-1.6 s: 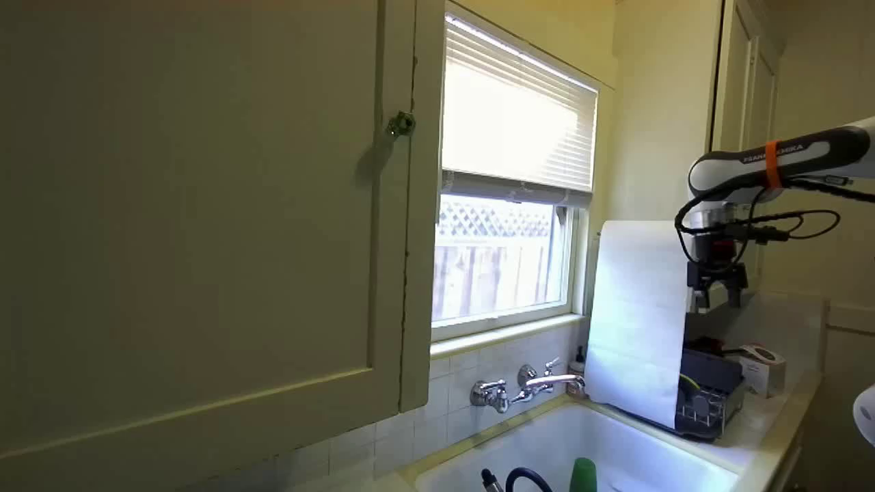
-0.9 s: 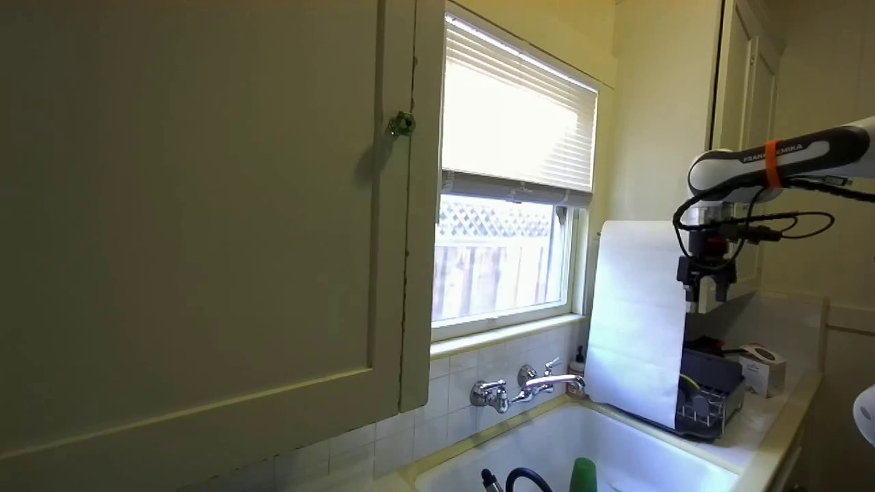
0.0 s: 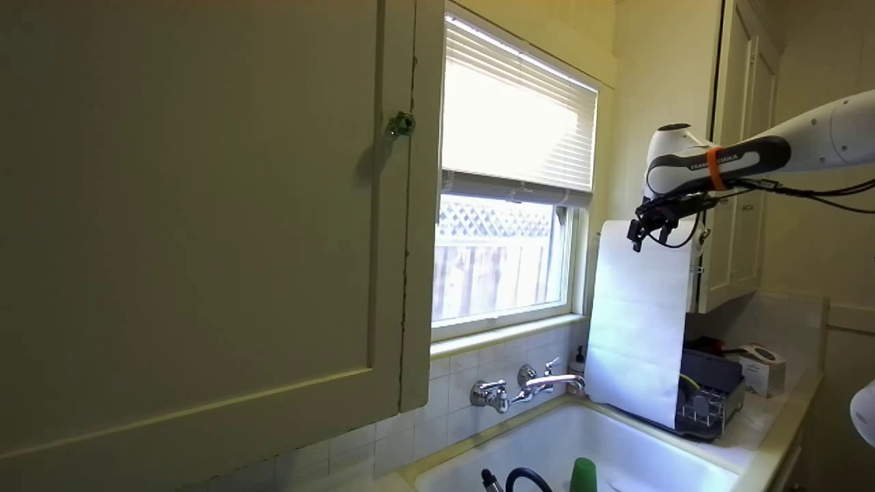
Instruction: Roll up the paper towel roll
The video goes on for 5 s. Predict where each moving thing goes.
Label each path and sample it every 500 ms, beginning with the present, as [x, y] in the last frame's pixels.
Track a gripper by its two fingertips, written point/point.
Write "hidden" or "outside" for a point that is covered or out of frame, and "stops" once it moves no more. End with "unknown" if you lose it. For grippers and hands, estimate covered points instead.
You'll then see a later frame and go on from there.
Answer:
gripper: [663, 241]/[640, 251] [655, 236]/[634, 247] [651, 229]/[637, 237] [640, 234]/[639, 235] [644, 236]/[644, 236] [646, 223]/[646, 223] [657, 215]/[657, 216] [661, 218]/[661, 218] [665, 217]/[665, 218] [652, 202]/[651, 202] [645, 216]/[645, 216]

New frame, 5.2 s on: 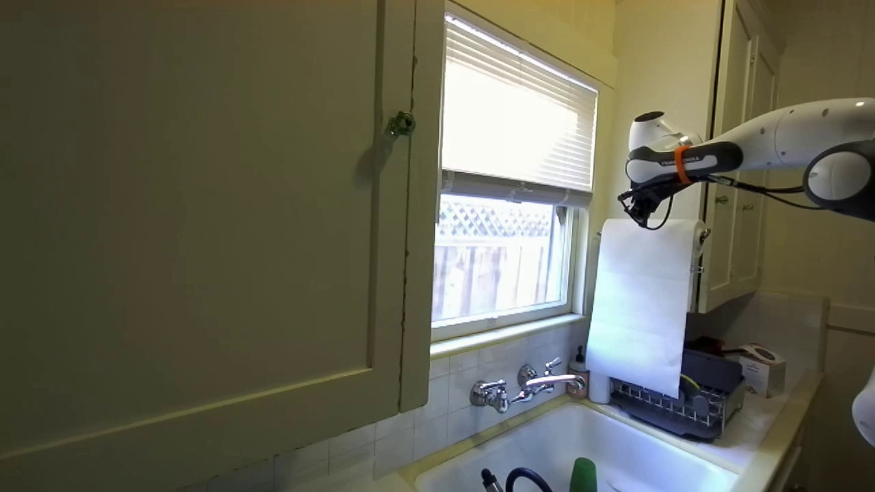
white paper towel roll: [641, 302] [641, 302] [643, 301] [642, 297] [640, 291] [642, 284] stops
gripper: [644, 225]/[644, 225] [645, 241]/[645, 241] [650, 240]/[650, 240] [648, 231]/[648, 231] [657, 218]/[657, 218] [664, 220]/[663, 220] [668, 223]/[668, 224] [661, 206]/[661, 206] [643, 216]/[643, 216] [643, 241]/[643, 241] [646, 244]/[646, 244]

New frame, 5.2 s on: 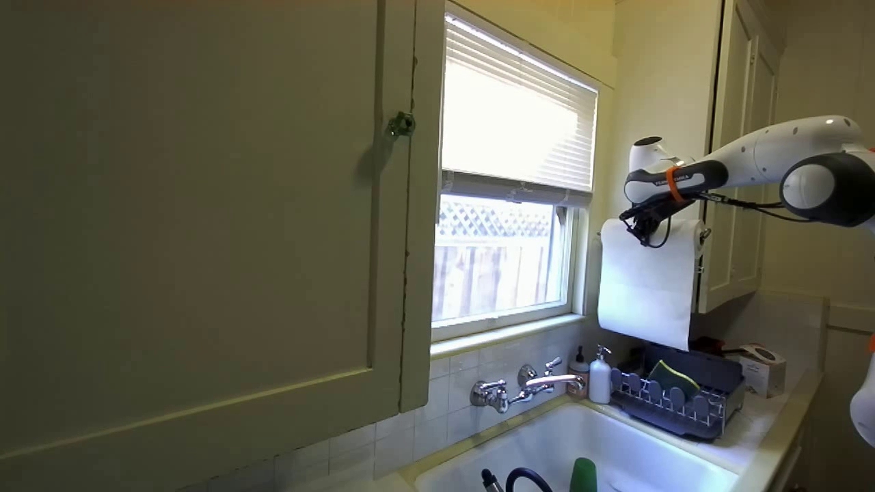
white paper towel roll: [647, 279] [647, 271] [647, 268] [648, 263] [649, 260] [649, 257] [649, 257] [649, 257] [649, 257] [649, 253] [649, 248]
gripper: [646, 242]/[646, 242] [646, 233]/[645, 233] [652, 222]/[652, 222] [670, 218]/[669, 218] [674, 224]/[673, 224] [669, 207]/[669, 207] [645, 206]/[645, 207] [638, 236]/[637, 236] [641, 246]/[640, 246] [639, 241]/[639, 242] [642, 229]/[641, 229]

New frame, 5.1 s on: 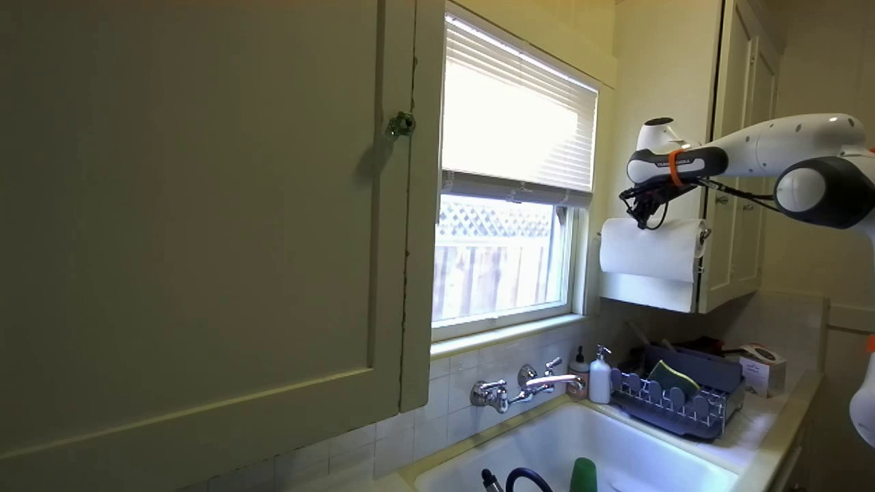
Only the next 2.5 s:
gripper: [643, 226]/[643, 226] [649, 220]/[648, 220] [653, 218]/[653, 218] [661, 223]/[661, 223] [662, 205]/[662, 205] [650, 193]/[646, 195]

